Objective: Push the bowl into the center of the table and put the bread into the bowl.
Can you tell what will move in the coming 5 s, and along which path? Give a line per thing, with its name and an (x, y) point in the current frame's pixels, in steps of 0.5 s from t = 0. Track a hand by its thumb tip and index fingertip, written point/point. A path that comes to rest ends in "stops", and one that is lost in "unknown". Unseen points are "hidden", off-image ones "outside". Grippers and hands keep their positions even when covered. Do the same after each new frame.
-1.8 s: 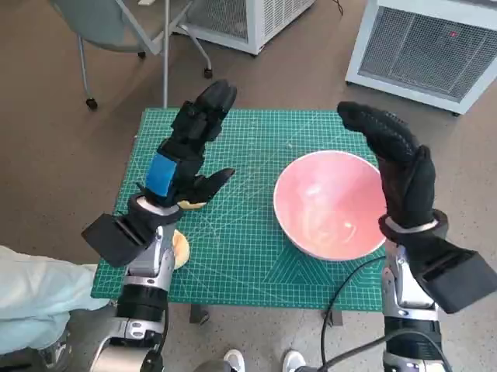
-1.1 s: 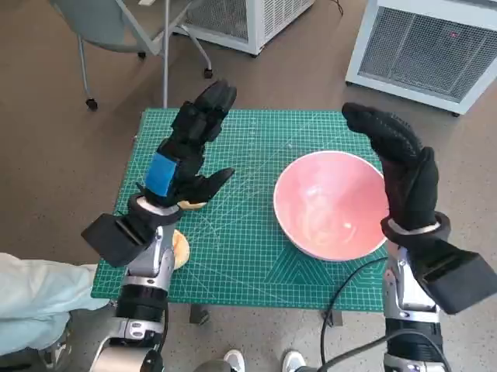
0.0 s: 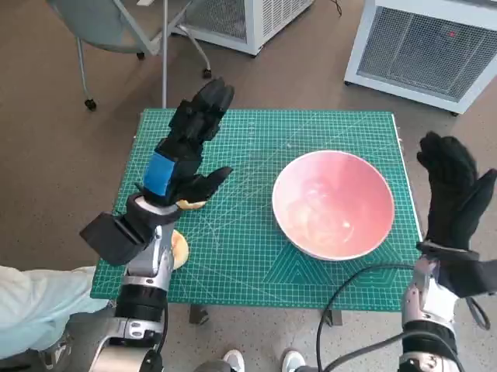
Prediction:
pink bowl: (333, 205) (333, 205) (333, 205) (318, 197) (301, 191) (286, 192) (282, 193) stops
hand on the left: (231, 169)/(230, 88) (229, 168)/(229, 88) (222, 166)/(219, 86) (211, 171)/(202, 91) (199, 174)/(185, 96) (195, 178)/(183, 101) (196, 179)/(184, 103) (197, 179)/(185, 105) (198, 171)/(185, 98) (198, 162)/(184, 88) (192, 164)/(184, 86)
hand on the right: (494, 171)/(450, 139) (486, 175)/(445, 148) (464, 170)/(426, 150) (434, 159)/(398, 142) (413, 151)/(376, 137) (396, 141)/(359, 130) (406, 132)/(368, 120) (416, 124)/(377, 111) (431, 142)/(372, 110) (444, 163)/(365, 112) (441, 167)/(363, 117)

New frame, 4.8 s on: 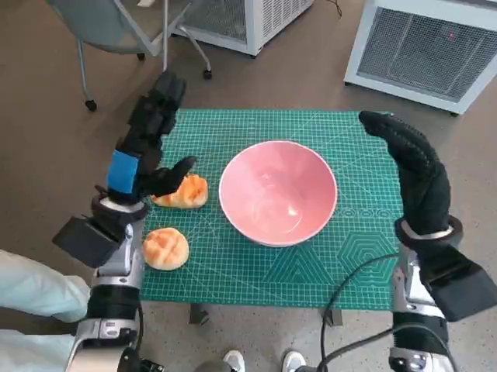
oblong bread loaf: (180, 191) (180, 191) (180, 191) (180, 191) (180, 191) (180, 191) (182, 175) (184, 159) (186, 143) (224, 141) (264, 165)
hand on the left: (194, 159)/(182, 81) (189, 170)/(186, 91) (170, 174)/(169, 102) (178, 185)/(180, 121) (185, 197)/(192, 141) (193, 208)/(204, 160) (192, 193)/(207, 148) (192, 179)/(209, 136) (191, 165)/(212, 125) (227, 162)/(252, 120) (262, 186)/(296, 149)
hand on the right: (440, 167)/(362, 115) (442, 167)/(363, 119) (437, 166)/(359, 119) (438, 165)/(357, 120) (439, 165)/(356, 121) (440, 164)/(355, 122) (450, 170)/(358, 125) (460, 176)/(361, 127) (470, 182)/(363, 129) (474, 184)/(366, 130) (477, 189)/(369, 135)

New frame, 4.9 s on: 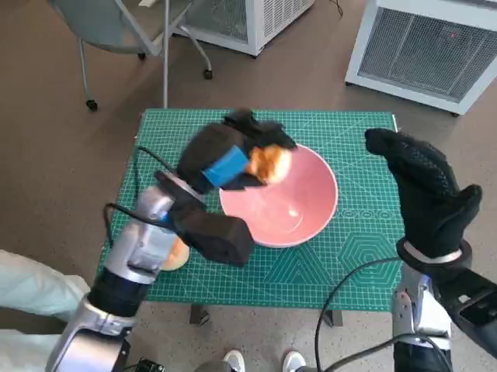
oblong bread loaf: (262, 162) (269, 178) (275, 202) stops
hand on the left: (261, 183)/(294, 146) (269, 200)/(304, 161) (256, 209)/(294, 157) (213, 211)/(248, 151) (173, 218)/(206, 152) (142, 249)/(183, 187) (138, 273)/(182, 215) (148, 285)/(191, 231) (157, 278)/(198, 232) (167, 263)/(194, 242) (166, 262)/(188, 246)
hand on the right: (476, 188)/(369, 134) (481, 193)/(372, 137) (478, 192)/(371, 137) (474, 192)/(367, 138) (468, 191)/(363, 138) (459, 186)/(358, 137) (456, 184)/(355, 137) stops

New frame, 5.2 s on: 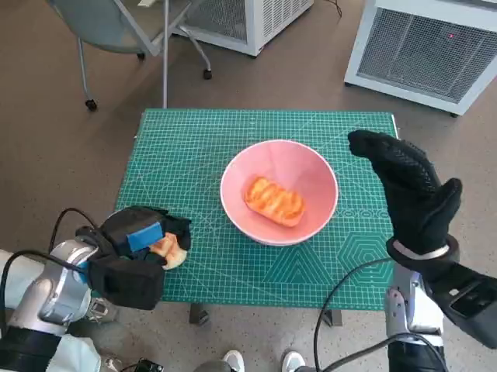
round bread bun: (165, 249) (163, 241) (162, 235) (162, 231) (191, 186) (226, 162) (271, 167) (307, 177) (303, 181) (302, 186) (294, 179)
hand on the left: (165, 262)/(186, 247) (164, 255)/(183, 240) (161, 250)/(180, 234) (162, 246)/(181, 230) (191, 202)/(212, 181) (225, 179)/(248, 159) (268, 184)/(294, 168) (303, 191)/(333, 177) (297, 194)/(336, 166) (290, 193)/(339, 140) (277, 181)/(312, 101)
hand on the right: (455, 181)/(352, 136) (455, 181)/(351, 136) (453, 181)/(350, 136) (451, 181)/(348, 136) (434, 181)/(340, 140) (428, 179)/(335, 140) (433, 181)/(341, 141) (439, 184)/(348, 142) (444, 184)/(351, 139) (451, 183)/(356, 139) (464, 177)/(363, 131)

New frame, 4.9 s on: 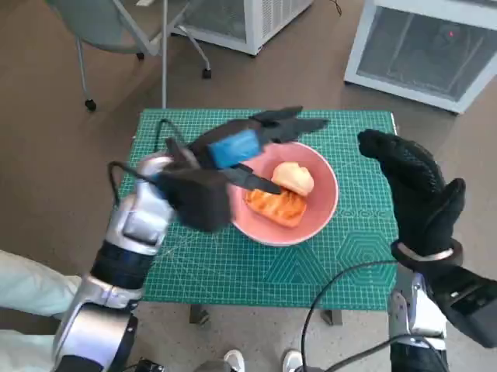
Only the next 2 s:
hand on the left: (280, 191)/(326, 122) (267, 143)/(255, 18) (262, 147)/(258, 27) (257, 152)/(260, 35) (252, 157)/(263, 44)
hand on the right: (460, 181)/(361, 136) (481, 163)/(370, 112) (484, 149)/(374, 98) (486, 135)/(377, 85) (489, 122)/(380, 71)

